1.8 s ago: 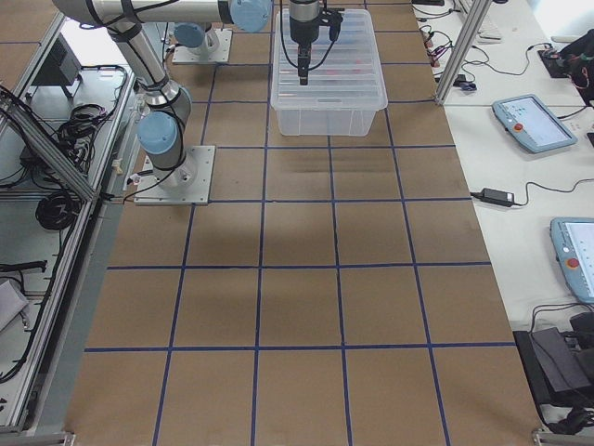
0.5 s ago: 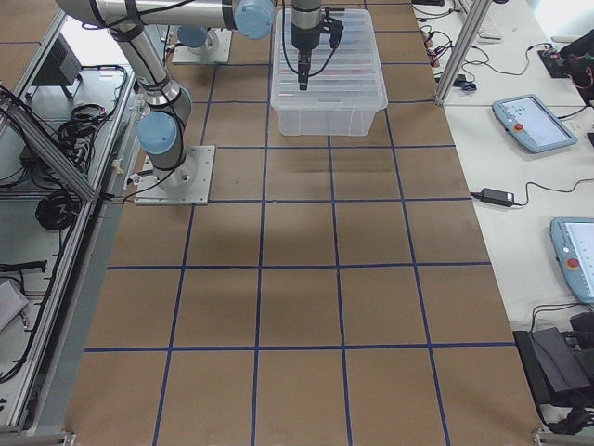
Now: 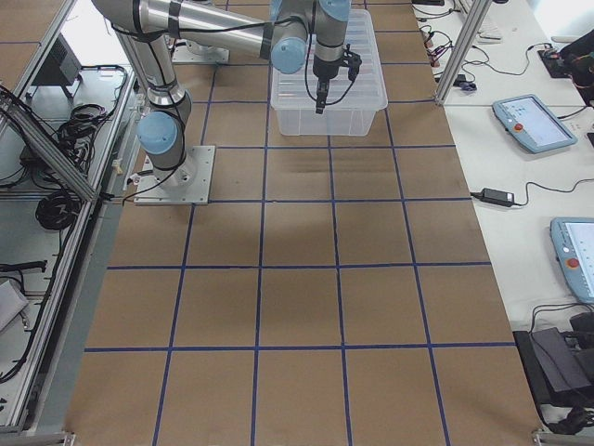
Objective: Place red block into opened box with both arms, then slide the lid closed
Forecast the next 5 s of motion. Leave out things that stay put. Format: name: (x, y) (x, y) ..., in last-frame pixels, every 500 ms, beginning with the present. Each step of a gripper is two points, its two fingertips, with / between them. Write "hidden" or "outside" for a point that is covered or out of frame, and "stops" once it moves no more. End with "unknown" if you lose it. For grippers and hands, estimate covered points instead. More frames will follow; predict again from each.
clear plastic box lid: (329, 58) (329, 58) (329, 58) (329, 59) (329, 64) (330, 71) (330, 77) (330, 84) (330, 88) stops
robot's left gripper: outside outside (329, 6)/(323, 13) (327, 17)/(320, 25) (324, 22)/(319, 30) (322, 27)/(319, 33) (326, 22)/(324, 25) outside/(331, 2) outside/(331, 1) (330, 20)/(330, 24) (327, 35)/(328, 39)
robot's right gripper: (321, 93)/(318, 111) (328, 101)/(326, 120) (329, 104)/(327, 123) (330, 108)/(327, 126) (331, 114)/(328, 132) (333, 122)/(330, 140) (334, 129)/(333, 148) (334, 137)/(334, 157) (333, 144)/(334, 164) stops

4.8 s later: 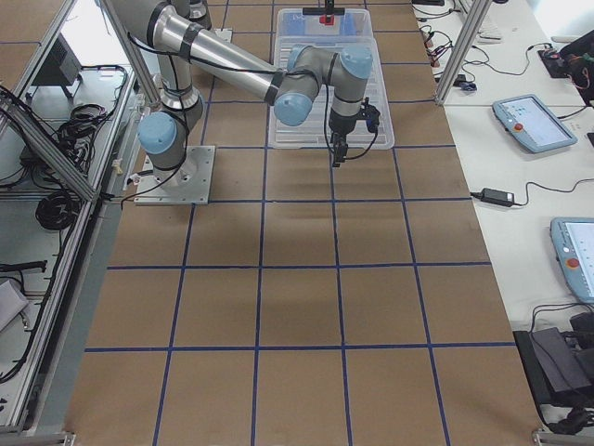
robot's left gripper: (328, 30)/(329, 34) (327, 42)/(328, 46) (326, 47)/(326, 51) (322, 52)/(323, 56) (324, 47)/(325, 53) (330, 28)/(331, 40) outside/(334, 10) outside outside outside outside
robot's right gripper: (333, 148)/(335, 168) (334, 147)/(336, 167) (340, 131)/(342, 151) (340, 129)/(342, 149) (340, 131)/(342, 151) (341, 135)/(343, 155) (341, 144)/(342, 164) (339, 153)/(340, 173) (337, 156)/(338, 176) (335, 155)/(337, 175) (335, 140)/(339, 158)

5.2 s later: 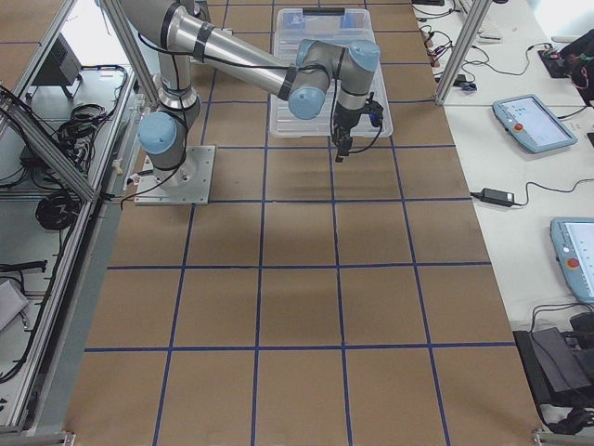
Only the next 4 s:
clear plastic box lid: (329, 81) (329, 73) (329, 65) (329, 62) stops
robot's right gripper: (336, 133)/(338, 151) (336, 124)/(338, 142) (337, 120)/(339, 138) (337, 117)/(339, 135) (336, 116)/(338, 133) (338, 111)/(339, 129) (340, 99)/(342, 116) (332, 85)/(330, 103) (322, 72)/(320, 90)

